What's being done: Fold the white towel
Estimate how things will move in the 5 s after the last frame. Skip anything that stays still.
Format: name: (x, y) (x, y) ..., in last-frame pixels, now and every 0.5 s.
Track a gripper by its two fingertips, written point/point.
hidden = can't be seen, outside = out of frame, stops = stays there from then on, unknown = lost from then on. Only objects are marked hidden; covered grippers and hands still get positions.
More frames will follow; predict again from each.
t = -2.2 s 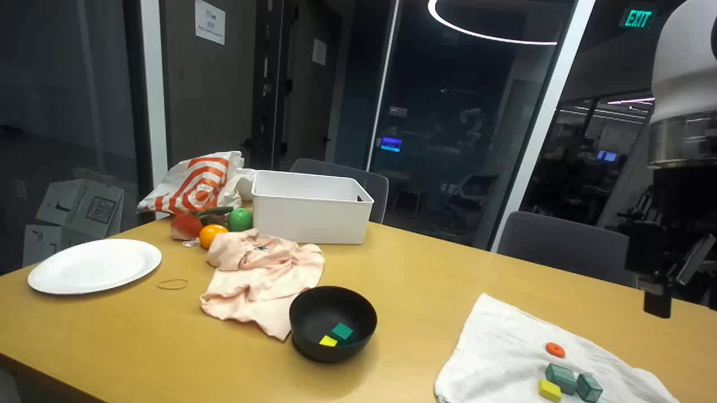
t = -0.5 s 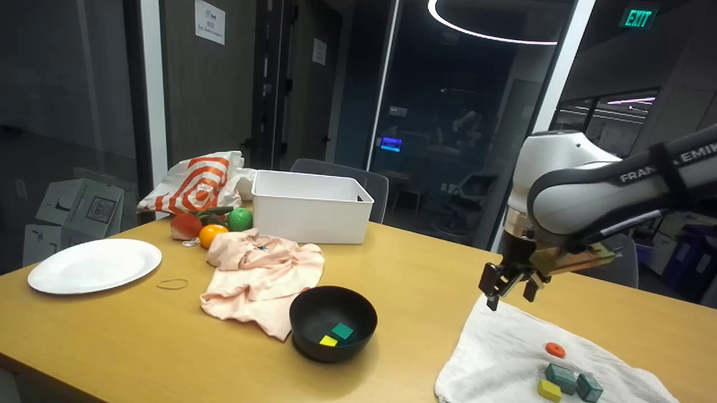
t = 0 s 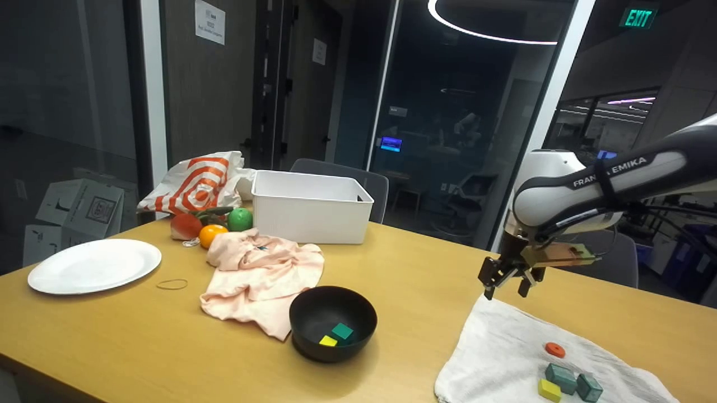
gripper: (521, 295)/(490, 298) (513, 311)/(484, 315) (501, 308)/(480, 310) (490, 307)/(486, 307) (491, 307)/(487, 307) (501, 296)/(496, 296) (521, 303)/(516, 304) (566, 324)/(561, 325) (589, 338)/(581, 338) (545, 307)/(521, 308) (516, 302)/(488, 305)

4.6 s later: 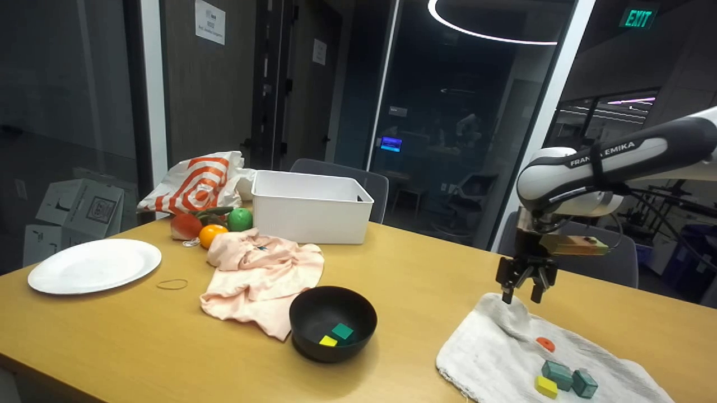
white towel: (540, 364) (540, 364) (541, 364) (541, 365) (544, 366) (551, 370) (561, 376) (566, 380) stops
gripper: (536, 302)/(510, 303) (515, 303)/(488, 307) (512, 304)/(493, 308) (505, 310)/(502, 311) (519, 311)/(517, 312) (557, 322)/(555, 323) (609, 351)/(607, 351) (635, 400)/(629, 400) (631, 386)/(601, 385) (651, 342)/(612, 341) (676, 355)/(633, 359)

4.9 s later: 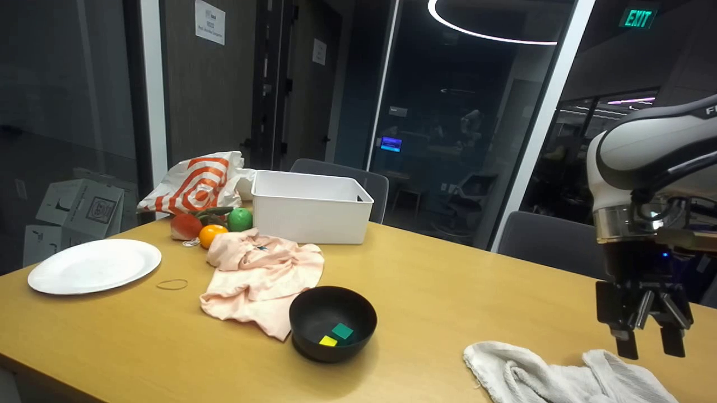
gripper: (675, 355)/(633, 359) outside/(672, 399) outside outside outside outside outside outside outside outside outside

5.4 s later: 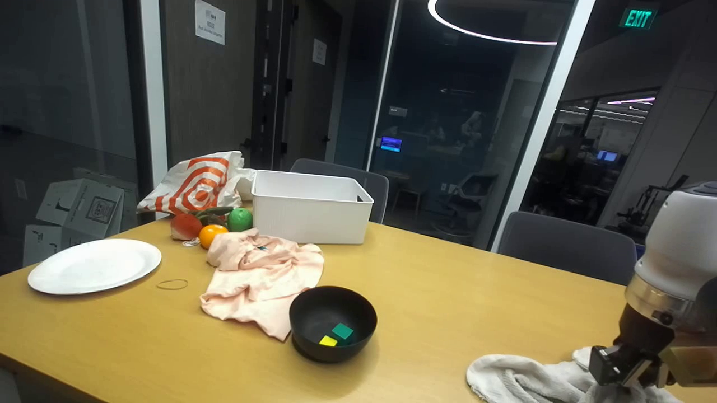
white towel: (575, 385) (566, 382) (561, 380) (561, 380) (561, 380) (561, 380) (561, 381) (561, 381) (560, 383) (553, 379) (551, 375)
gripper: (627, 392)/(621, 392) (586, 356)/(581, 357) (557, 363)/(549, 365) (570, 361)/(538, 368) (566, 345)/(532, 363) (553, 351)/(522, 373) (521, 341)/(495, 367) (508, 348)/(484, 374) (497, 360)/(480, 379) (479, 357)/(475, 361) (477, 345)/(474, 348)

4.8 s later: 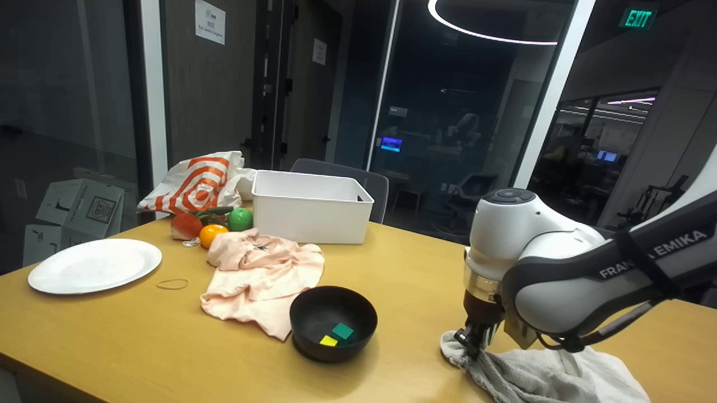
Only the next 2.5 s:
white towel: (549, 377) (556, 372) (575, 369) (602, 381) (613, 388) (599, 390)
gripper: (475, 352)/(472, 355) (491, 326)/(488, 328) (545, 311)/(541, 312) (628, 340)/(623, 342) (653, 393)/(647, 395) (652, 397)/(631, 402)

